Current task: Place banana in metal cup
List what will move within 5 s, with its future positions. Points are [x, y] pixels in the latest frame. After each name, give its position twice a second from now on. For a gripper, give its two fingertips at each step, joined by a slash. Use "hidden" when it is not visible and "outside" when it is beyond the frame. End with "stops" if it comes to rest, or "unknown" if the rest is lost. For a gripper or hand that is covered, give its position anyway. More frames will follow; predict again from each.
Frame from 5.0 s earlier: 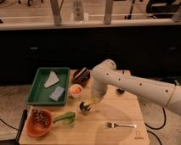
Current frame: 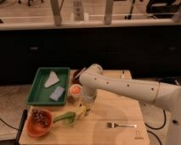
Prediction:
yellow banana: [81, 111] [82, 111] [83, 111] [85, 110] stops
robot's right gripper: [86, 109]/[84, 107] [91, 112]/[81, 104] [94, 113]/[78, 101] [94, 113]/[78, 101] [95, 112]/[79, 100] stops

